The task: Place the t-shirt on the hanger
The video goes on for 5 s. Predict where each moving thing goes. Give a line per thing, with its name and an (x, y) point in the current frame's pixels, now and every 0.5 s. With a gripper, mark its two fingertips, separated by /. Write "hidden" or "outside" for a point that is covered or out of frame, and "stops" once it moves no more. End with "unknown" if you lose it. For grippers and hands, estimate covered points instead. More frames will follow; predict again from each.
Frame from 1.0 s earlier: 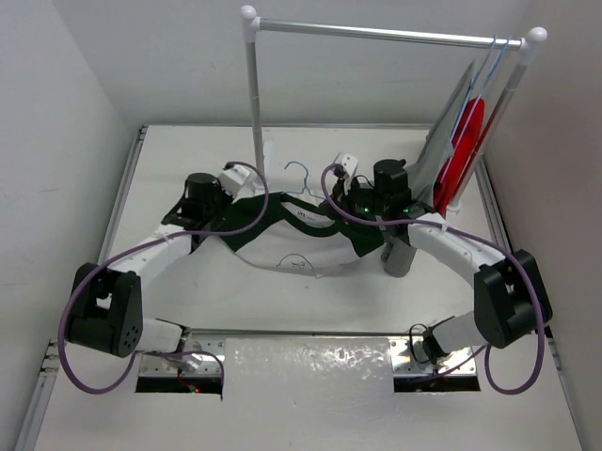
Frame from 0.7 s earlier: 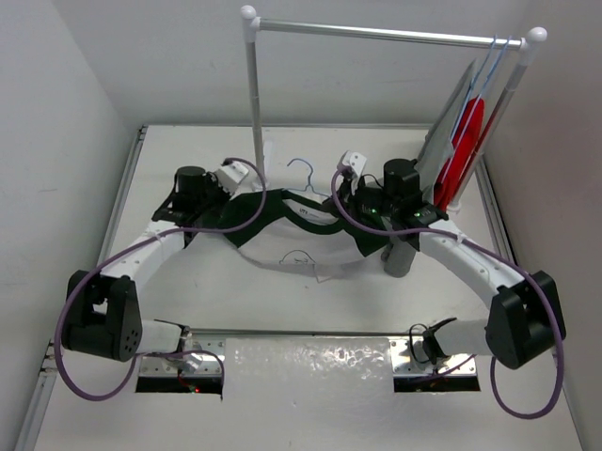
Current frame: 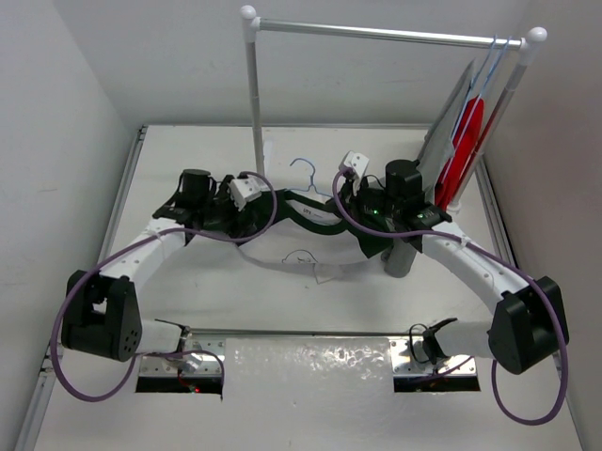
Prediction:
green and white t-shirt: (300, 230) (298, 230) (301, 231) (328, 214) (378, 195) (388, 176) (376, 171) stops
light blue wire hanger: (310, 192) (313, 193) (317, 194) (345, 150) (406, 95) (430, 59) (411, 69) (400, 72) stops
robot's left gripper: (245, 206)/(258, 228) (239, 205)/(240, 206) (244, 202)/(246, 205) (224, 163)/(250, 185) (215, 164)/(244, 185) (215, 165)/(244, 185) (215, 170)/(244, 190) (215, 170)/(244, 190) (208, 178)/(237, 196) (189, 210)/(220, 221) (192, 211)/(223, 221)
robot's right gripper: (324, 204)/(325, 204) (328, 206)/(328, 205) (331, 208)/(332, 207) (350, 166)/(351, 166) (414, 123)/(415, 123) (429, 75)/(430, 75) (407, 95)/(408, 95) (390, 111)/(422, 105) (364, 163)/(398, 137) (325, 242)/(346, 225) (342, 257)/(368, 245)

